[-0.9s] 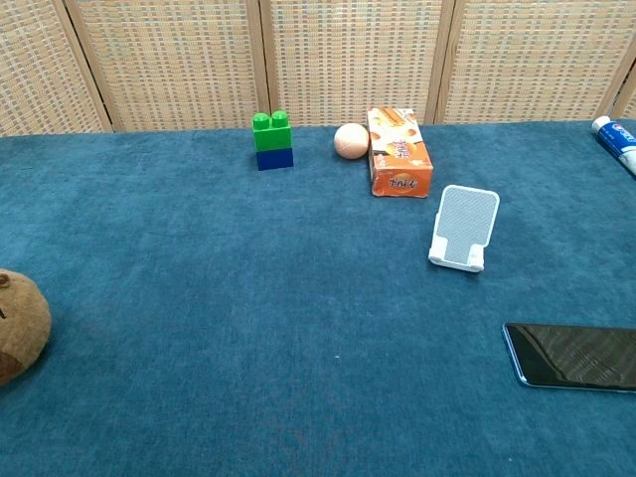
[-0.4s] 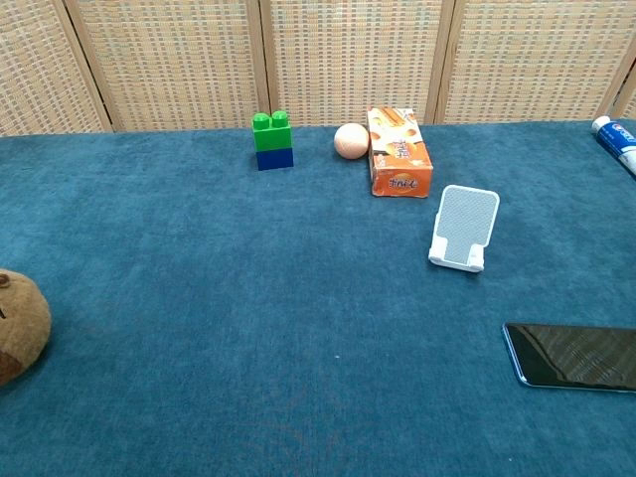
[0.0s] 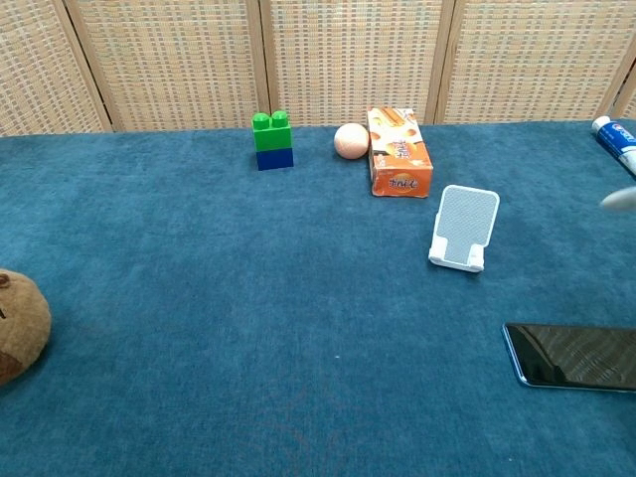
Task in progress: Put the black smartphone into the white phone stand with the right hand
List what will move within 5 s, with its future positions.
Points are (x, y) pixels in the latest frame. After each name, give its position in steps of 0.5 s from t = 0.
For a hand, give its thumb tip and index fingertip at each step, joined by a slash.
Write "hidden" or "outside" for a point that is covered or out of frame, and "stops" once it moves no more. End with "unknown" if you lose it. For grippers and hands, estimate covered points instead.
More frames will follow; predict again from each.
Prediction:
black smartphone: (592, 358) (592, 358) (592, 358) (592, 358) (592, 358) (592, 358) (585, 347) (572, 298) (517, 167) (501, 173) (489, 179)
five-fingered robot hand: (634, 313)/(602, 205) (609, 393)/(564, 289) (621, 394)/(578, 298) (626, 402)/(580, 309) (619, 403)/(574, 312) (619, 403)/(573, 316) (617, 391)/(577, 310) (600, 341)/(562, 263) (545, 203)/(500, 133) (535, 188)/(471, 148) (525, 180)/(450, 165)

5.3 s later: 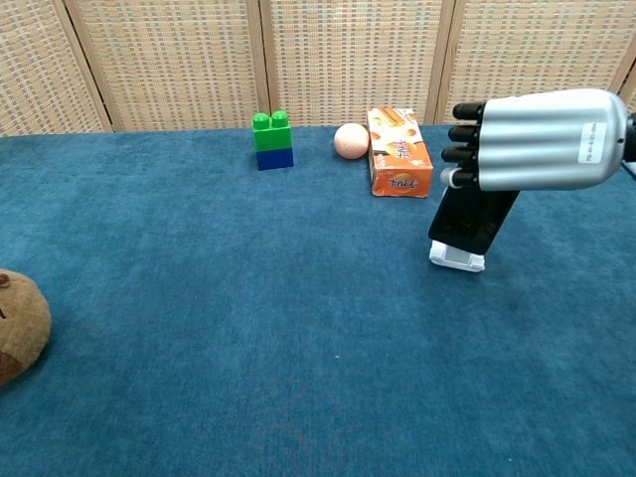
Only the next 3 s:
black smartphone: (485, 184) (481, 197) (481, 196) (482, 194) (480, 199) (469, 194) (479, 197)
five-fingered robot hand: (519, 183)/(444, 178) (517, 196)/(442, 194) (518, 194)/(443, 191) (520, 190)/(440, 186) (523, 186)/(433, 180) (522, 157)/(428, 148) outside

